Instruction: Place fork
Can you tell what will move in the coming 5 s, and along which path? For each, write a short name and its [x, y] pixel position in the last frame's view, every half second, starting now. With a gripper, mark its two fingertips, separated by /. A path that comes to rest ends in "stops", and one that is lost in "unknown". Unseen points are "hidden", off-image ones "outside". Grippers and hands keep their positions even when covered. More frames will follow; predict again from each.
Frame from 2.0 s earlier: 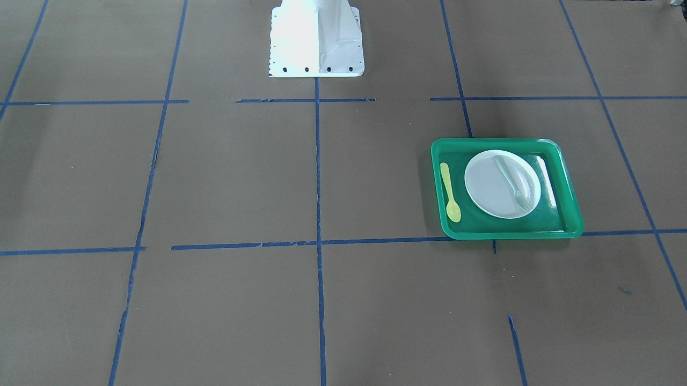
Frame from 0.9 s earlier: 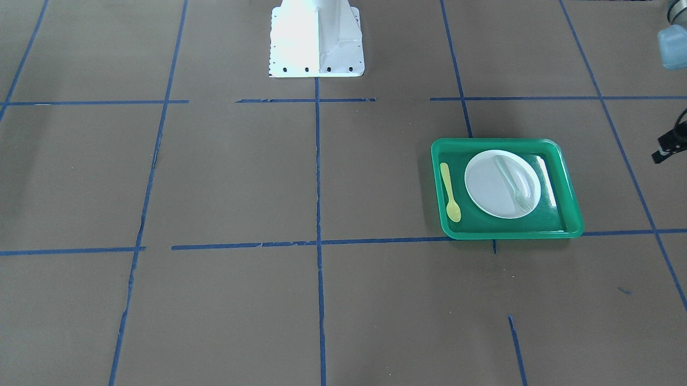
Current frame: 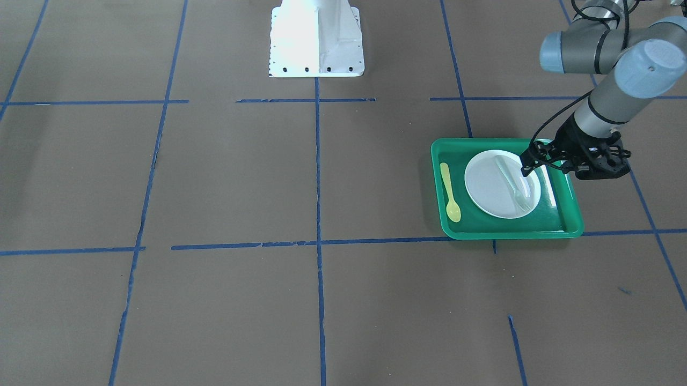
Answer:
pale green plastic fork: [512, 183] [512, 183] [512, 183] [512, 183] [513, 183] [514, 179] [514, 175] [523, 173] [543, 175] [558, 177] [557, 181]
robot's left gripper: [560, 172]/[524, 173] [530, 177]/[497, 180] [528, 182]/[495, 185] [523, 182]/[495, 185] [520, 183]/[496, 185] [510, 184]/[504, 185] [511, 174]/[505, 174] [523, 168]/[516, 168] [555, 170]/[548, 170] [555, 175]/[549, 175] [554, 180]/[548, 180]

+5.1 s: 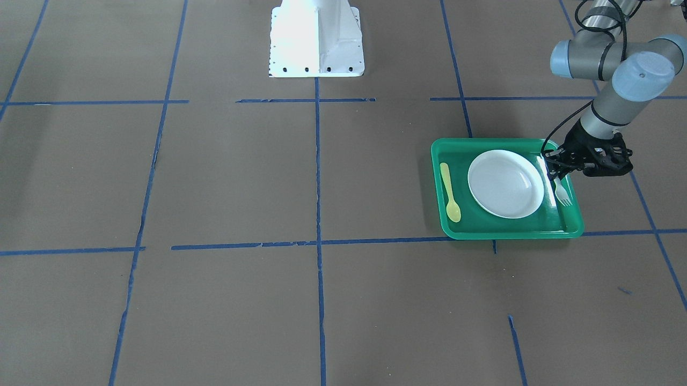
pale green plastic fork: [557, 182] [556, 184] [552, 186] [549, 187] [548, 187] [546, 187] stops
robot's left gripper: [554, 180]/[548, 180] [553, 183]/[547, 183] [549, 185]/[543, 185] [545, 185]/[539, 185] [545, 185]/[539, 185] [546, 184]/[538, 184] [556, 178]/[525, 177] [558, 168]/[524, 163] [643, 164]/[600, 155] outside/[686, 139] outside

